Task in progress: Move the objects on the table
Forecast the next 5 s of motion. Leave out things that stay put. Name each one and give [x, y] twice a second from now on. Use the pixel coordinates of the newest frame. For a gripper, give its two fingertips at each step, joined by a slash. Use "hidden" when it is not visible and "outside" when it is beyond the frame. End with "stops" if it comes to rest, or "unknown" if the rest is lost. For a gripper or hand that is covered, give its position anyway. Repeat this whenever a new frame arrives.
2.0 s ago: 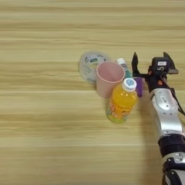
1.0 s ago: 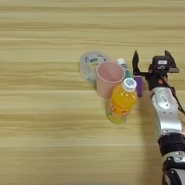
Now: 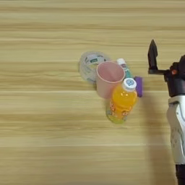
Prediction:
orange juice bottle: [122, 102] [122, 102] [122, 102] [121, 101] [121, 101] [123, 100] [124, 99] [128, 96] [143, 83] [163, 66] [179, 58]
black robot gripper: [153, 39]/[184, 40] [151, 47]/[184, 42] [132, 61]/[166, 50] [112, 79]/[140, 66] [106, 86]/[133, 74] [107, 88]/[133, 76] [107, 89]/[132, 78] [110, 87]/[136, 78] [123, 73]/[151, 66] [144, 54]/[174, 51] [164, 47]/[184, 47]

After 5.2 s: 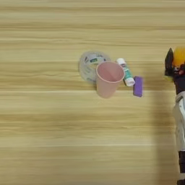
orange juice bottle: [184, 58] [174, 68] [170, 71] [170, 70] [170, 72] stops
black robot gripper: [171, 48]/[184, 49] [161, 58]/[184, 59] [158, 61]/[182, 61] [157, 60]/[182, 61] [153, 61]/[184, 62] [153, 66]/[184, 67] [149, 80]/[180, 83] [139, 88]/[168, 90] [127, 94]/[155, 94] [125, 93]/[152, 93] [123, 90]/[150, 89]

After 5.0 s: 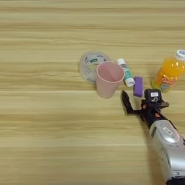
purple rectangular block: [138, 86] [138, 86] [138, 86] [139, 87] [143, 90] [147, 92] stops
green and white glue stick: [126, 72] [126, 72] [125, 72] [123, 73] [119, 73] [115, 73] stops
black robot gripper: [123, 90]/[150, 89] [124, 89]/[148, 88] [127, 89]/[144, 88] [132, 91]/[144, 90] [138, 94]/[150, 94] [143, 97]/[154, 97] [139, 98]/[155, 97] [130, 97]/[155, 95] [117, 99]/[143, 93] [106, 98]/[132, 88] [101, 95]/[125, 83]

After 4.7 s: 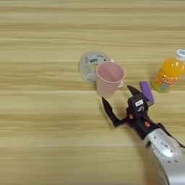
pink plastic cup: [110, 79] [110, 79] [110, 79] [110, 79] [110, 79] [110, 79] [110, 79] [111, 77] [117, 76] [128, 76] [139, 75]
black robot gripper: [102, 97]/[127, 86] [100, 94]/[124, 82] [97, 91]/[122, 80] [96, 89]/[120, 77] [95, 86]/[119, 75] [94, 84]/[117, 73] [95, 83]/[116, 74] [95, 82]/[116, 73] [101, 81]/[123, 73] [111, 80]/[134, 73] [120, 79]/[145, 73]

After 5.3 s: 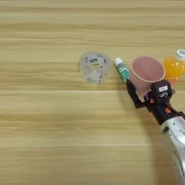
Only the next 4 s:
pink plastic cup: [146, 75] hidden hidden hidden hidden hidden [184, 84] stops
black robot gripper: [126, 79]/[151, 73] outside outside outside [183, 73]/[184, 75] [181, 77]/[184, 78] [177, 81]/[184, 82] [176, 81]/[184, 82] [175, 81]/[184, 82]

